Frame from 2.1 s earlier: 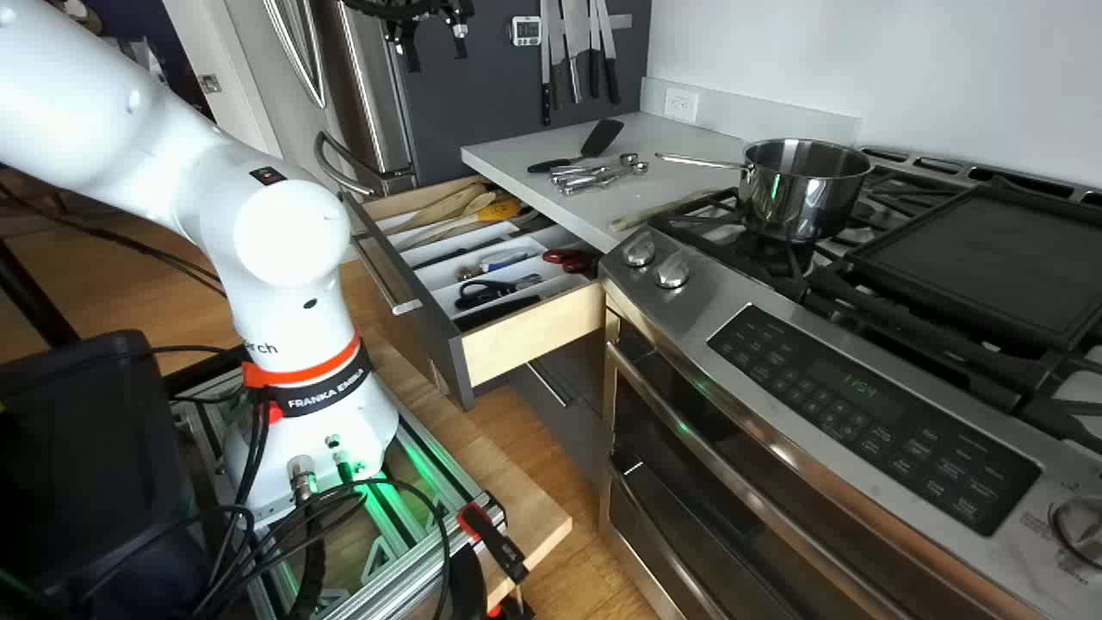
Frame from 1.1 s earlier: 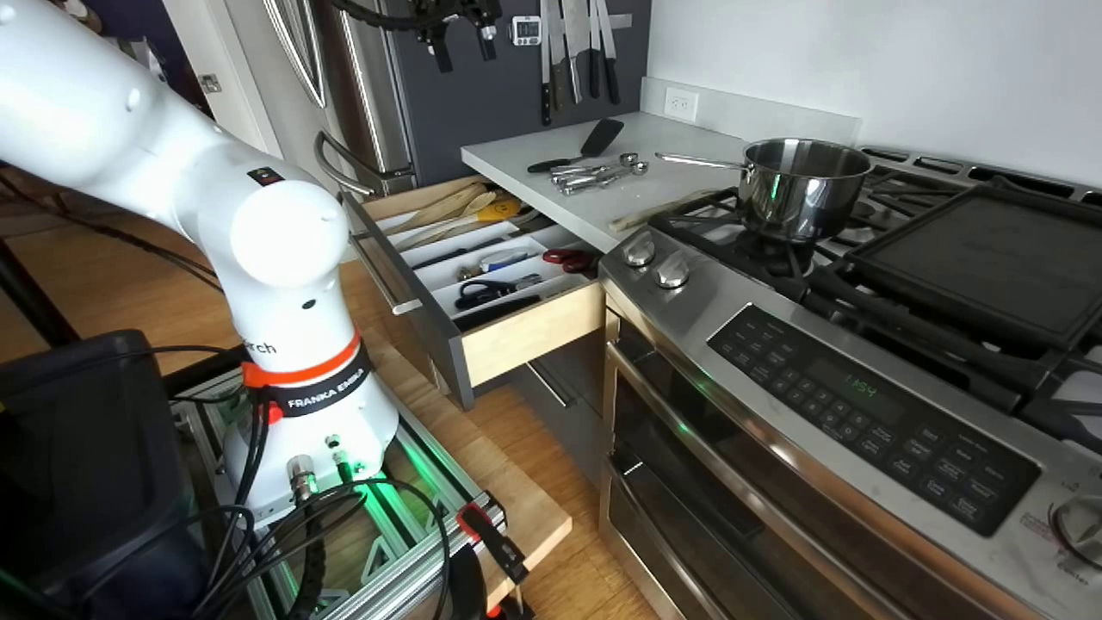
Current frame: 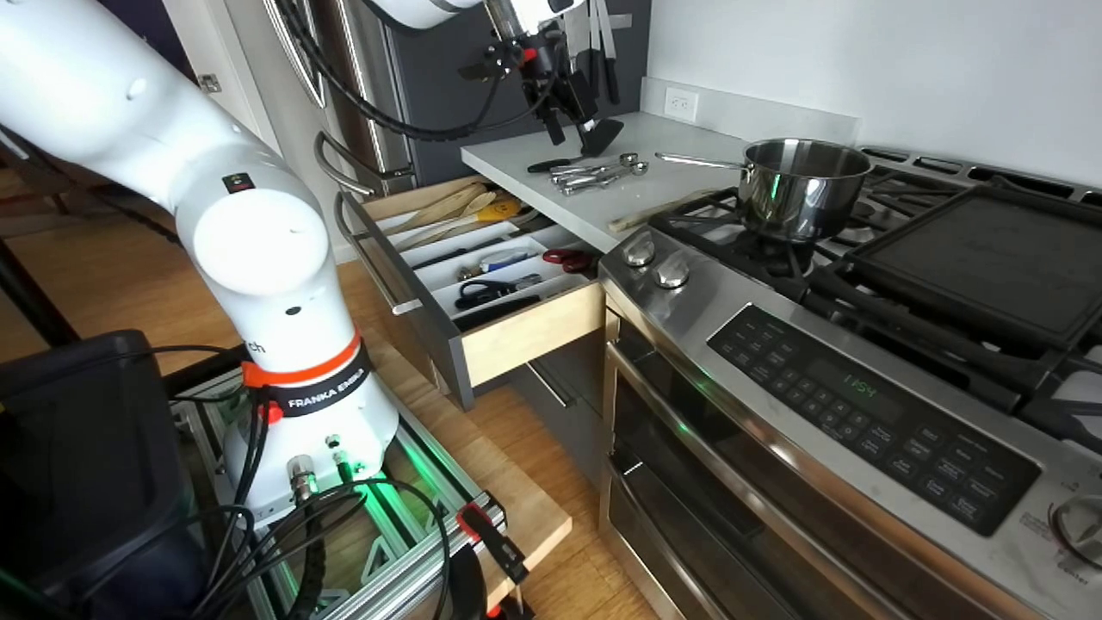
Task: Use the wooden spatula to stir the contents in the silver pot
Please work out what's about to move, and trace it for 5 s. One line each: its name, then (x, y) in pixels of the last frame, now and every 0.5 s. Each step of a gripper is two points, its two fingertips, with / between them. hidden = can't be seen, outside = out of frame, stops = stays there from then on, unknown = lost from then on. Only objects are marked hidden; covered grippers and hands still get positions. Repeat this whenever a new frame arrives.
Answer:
wooden spatula: (672, 205) (672, 205) (672, 205) (672, 205) (672, 205) (672, 205) (670, 204) (667, 201) (667, 199) (662, 191) (653, 164)
gripper: (592, 147)/(562, 145) (606, 167)/(577, 162) (616, 168)/(587, 160) (637, 187)/(609, 175) (651, 205)/(626, 192) (659, 213)/(636, 199) (661, 216)/(646, 207) (660, 209)/(652, 204) (670, 212)/(653, 201) (662, 203)/(656, 199) (654, 170)/(648, 166)

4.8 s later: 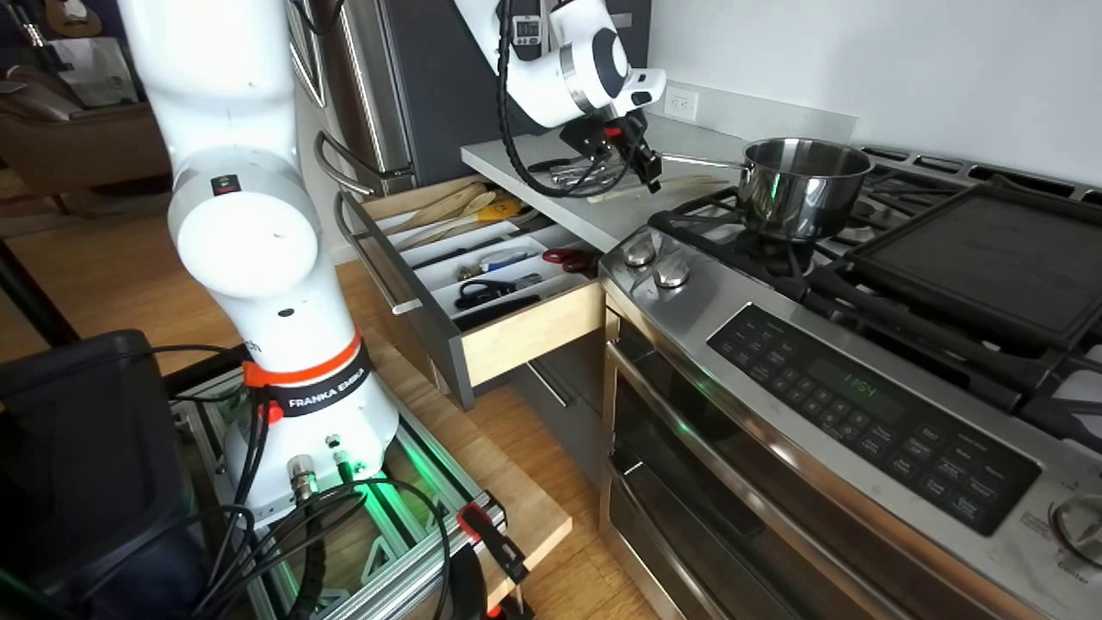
wooden spatula: (659, 186) (646, 127) (652, 61) (688, 44) (701, 51) (716, 61) (735, 80) (745, 94) (747, 105) (760, 116) (782, 119)
gripper: (655, 191)/(650, 187) (640, 133)/(633, 130) (645, 52)/(636, 52) (675, 41)/(665, 41) (682, 42)/(673, 42) (699, 55)/(691, 54) (726, 67)/(719, 63) (734, 83)/(728, 77) (741, 99)/(736, 92) (753, 119)/(749, 113) (773, 116)/(770, 111)

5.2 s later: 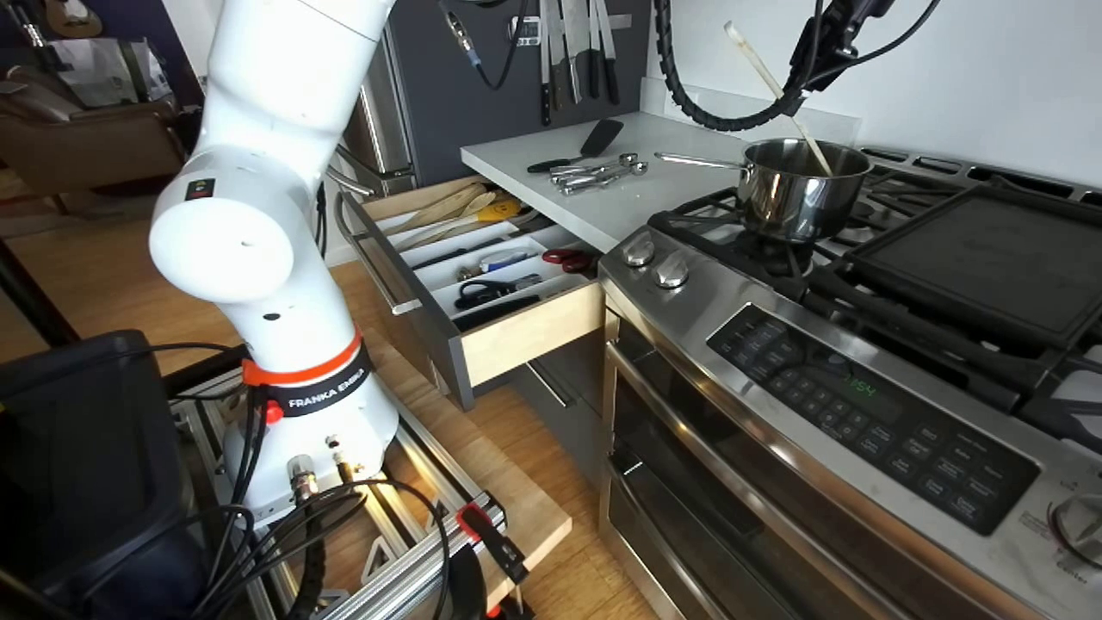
wooden spatula: (792, 117) (779, 125) (741, 117) (746, 114) (758, 118) (769, 124) (773, 128) (748, 125) (770, 129) (789, 132) (764, 128)
gripper: (786, 117)/(783, 111) (771, 117)/(767, 110) (732, 117)/(728, 111) (736, 117)/(733, 112) (770, 121)/(767, 115) (796, 124)/(793, 118) (768, 126)/(764, 119) (742, 129)/(738, 123) (774, 141)/(771, 136) (789, 137)/(786, 131) (753, 130)/(749, 124)

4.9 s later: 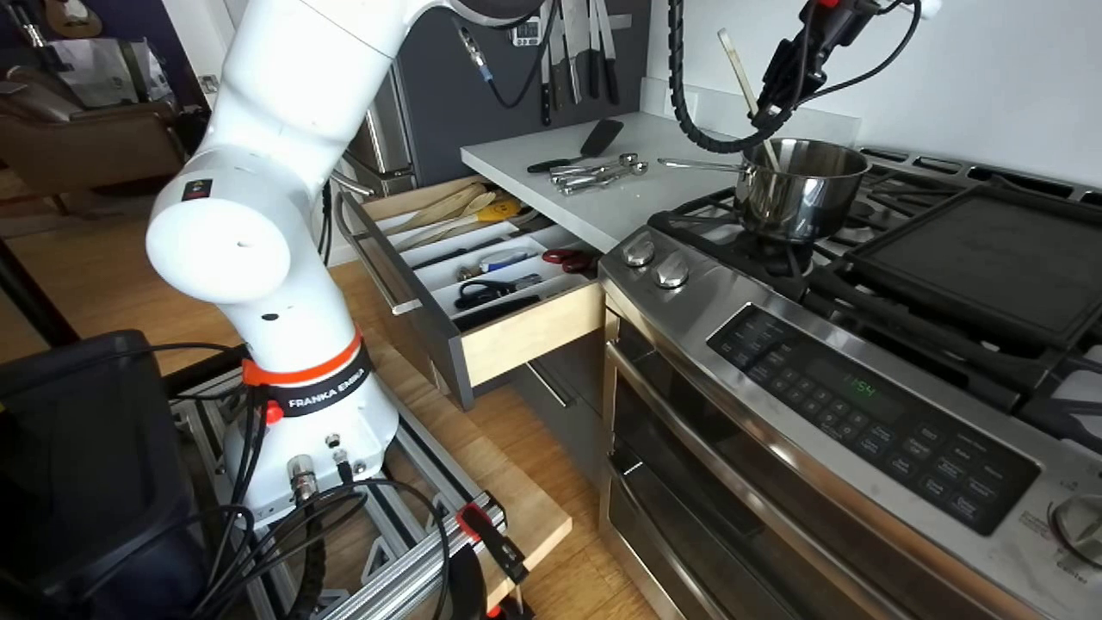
wooden spatula: (763, 129) (770, 118) (796, 83) (793, 61) (752, 63) (724, 73) (711, 82) (695, 105) (682, 139) (672, 169) (672, 177)
gripper: (758, 130)/(754, 124) (768, 124)/(764, 119) (789, 76)/(785, 72) (791, 60)/(790, 56) (749, 62)/(745, 60) (715, 74)/(710, 73) (709, 77)/(704, 76) (688, 107)/(682, 105) (681, 144)/(675, 142) (672, 175)/(665, 172) (672, 176)/(665, 173)

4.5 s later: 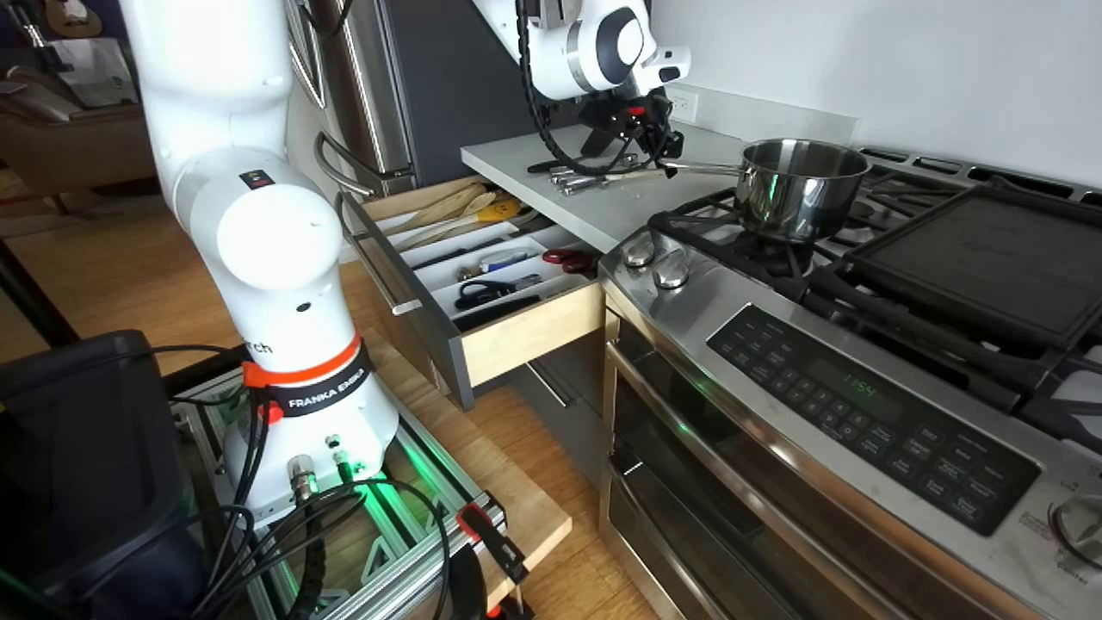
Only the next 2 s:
gripper: (672, 175)/(665, 172) (673, 176)/(665, 173) (670, 194)/(662, 191) (681, 190)/(661, 181) (664, 154)/(633, 143)

